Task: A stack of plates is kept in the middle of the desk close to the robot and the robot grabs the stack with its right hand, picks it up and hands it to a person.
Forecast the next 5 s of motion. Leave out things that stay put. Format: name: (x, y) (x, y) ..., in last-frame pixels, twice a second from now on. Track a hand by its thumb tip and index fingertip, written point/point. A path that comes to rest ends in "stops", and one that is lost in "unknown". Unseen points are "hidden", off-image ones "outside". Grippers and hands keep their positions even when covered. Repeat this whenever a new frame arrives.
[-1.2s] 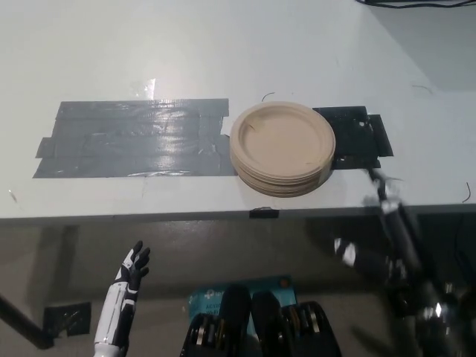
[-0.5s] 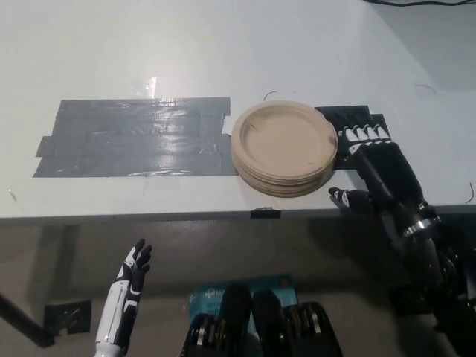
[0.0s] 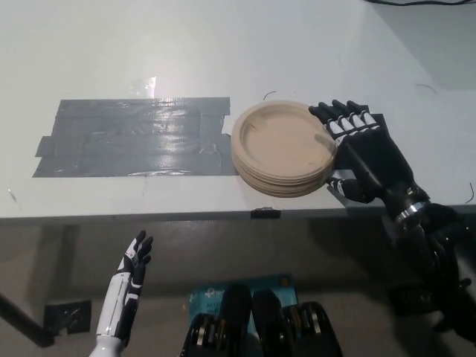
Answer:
stack of beige plates: (283, 149) (282, 147) (282, 147) (282, 147) (282, 147) (263, 134) (267, 123) (279, 97) (266, 83) (259, 102) (251, 82)
left robot hand: (148, 257)/(144, 231) (149, 254)/(144, 228) (149, 251)/(144, 225) (150, 251)/(145, 225) (150, 251)/(145, 225) (149, 248)/(146, 221) (150, 247)/(147, 221) (150, 243)/(147, 216) stops
right robot hand: (326, 181)/(309, 109) (324, 178)/(300, 116) (318, 190)/(292, 123) (319, 187)/(290, 123) (316, 186)/(286, 133) (297, 172)/(269, 131) (286, 165)/(271, 126) (288, 145)/(283, 106) (277, 136)/(272, 94) (266, 144)/(260, 107) (256, 123)/(252, 87)

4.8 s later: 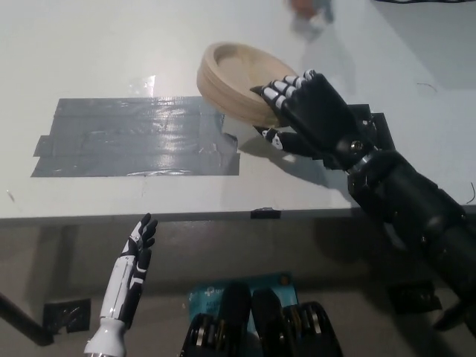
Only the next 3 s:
stack of beige plates: (250, 85) (254, 78) (247, 59) hidden hidden hidden hidden
left robot hand: (151, 242)/(149, 214) (151, 244)/(148, 216) (151, 244)/(149, 217) (151, 245)/(149, 218) (151, 246)/(149, 219) (152, 252)/(150, 225) (153, 259)/(151, 231)
right robot hand: (254, 126)/(250, 89) (258, 119)/(254, 83) (252, 108)/(244, 62) (255, 140)/(248, 65) (281, 183)/(285, 97) (314, 267)/(336, 175) (344, 294)/(382, 207)
human hand: (309, 18)/(295, 11) (253, 52)/(202, 62) (245, 34)/(194, 45) outside outside outside outside

